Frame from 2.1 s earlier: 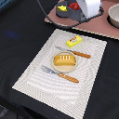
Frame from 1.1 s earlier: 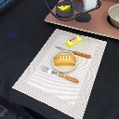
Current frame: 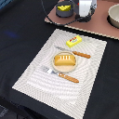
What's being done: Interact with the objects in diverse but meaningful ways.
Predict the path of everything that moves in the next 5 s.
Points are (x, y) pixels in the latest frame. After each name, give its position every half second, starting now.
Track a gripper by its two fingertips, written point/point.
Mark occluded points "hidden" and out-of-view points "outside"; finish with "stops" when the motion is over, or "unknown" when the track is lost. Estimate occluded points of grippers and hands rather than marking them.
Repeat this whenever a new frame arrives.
large gray pot: (83, 7) (84, 8) (84, 10) (84, 11) (84, 11) (84, 11) (84, 11) (84, 11) (84, 11) (84, 11) hidden
red tomato: (82, 4) (82, 5) hidden hidden hidden hidden hidden (81, 9) (81, 9) (81, 9) hidden
gripper: (84, 11)/(84, 11) (84, 12)/(84, 11) (84, 14)/(84, 14) (83, 16)/(83, 16) (82, 17)/(82, 17) (82, 18)/(83, 15) (85, 17)/(87, 8) (90, 5)/outside (91, 5)/outside (87, 20)/(88, 10) (81, 35)/(79, 24)

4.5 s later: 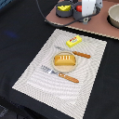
yellow butter box: (74, 41) (74, 41) (74, 41) (74, 41) (74, 41) (74, 41) (74, 41) (74, 42) (74, 41) (68, 40) (61, 43)
gripper: (87, 20)/(88, 10) (81, 35)/(79, 24) (81, 37)/(77, 26) (79, 40)/(75, 29) (78, 43)/(74, 32) (77, 45)/(72, 35) (76, 44)/(73, 38) (76, 43)/(73, 39) (76, 42)/(74, 37) (69, 40)/(68, 35) (59, 45)/(59, 40)

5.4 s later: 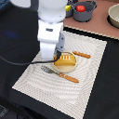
yellow butter box: hidden (42, 60) (33, 66) (23, 73) (16, 74) (15, 71) (16, 72) (15, 73) stops
gripper: (51, 52)/(52, 46) (40, 61)/(42, 55) (29, 69)/(32, 62) (19, 77)/(23, 70) (11, 77)/(14, 70) (10, 73)/(13, 66) (14, 75)/(15, 69) (14, 76)/(15, 64) (16, 66)/(17, 51) (33, 51)/(30, 38) (47, 44)/(42, 32)

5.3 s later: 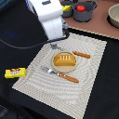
gripper: (54, 44)/(48, 32) (58, 48)/(54, 35) (59, 52)/(60, 37) (58, 53)/(61, 39) (60, 54)/(61, 40) (63, 55)/(61, 41) (66, 58)/(66, 44) (64, 61)/(65, 47) (61, 64)/(63, 50) (60, 66)/(62, 52) (60, 66)/(62, 52)

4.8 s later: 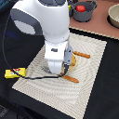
toy bread loaf: (65, 60) (65, 60) (65, 60) (65, 60) (67, 59) (69, 59) (73, 48) (74, 36) (68, 32) (56, 38) (44, 45)
gripper: (60, 66)/(62, 52) (60, 66)/(62, 52) (60, 66)/(63, 52) (61, 65)/(63, 54) (62, 63)/(63, 55) (66, 60)/(67, 51) (69, 51)/(69, 42) (74, 37)/(72, 28) (66, 30)/(63, 22) (54, 39)/(52, 31) (43, 47)/(42, 40)

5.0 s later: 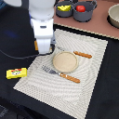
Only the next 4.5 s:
toy bread loaf: (44, 45) (40, 49) (36, 52) stops
gripper: (43, 47)/(42, 40) (33, 52)/(33, 45) (33, 55)/(33, 43) (36, 48)/(36, 36) (34, 45)/(34, 33) (34, 46)/(34, 34) (26, 57)/(27, 43) (17, 67)/(21, 53) (16, 73)/(20, 58) (15, 79)/(20, 64)

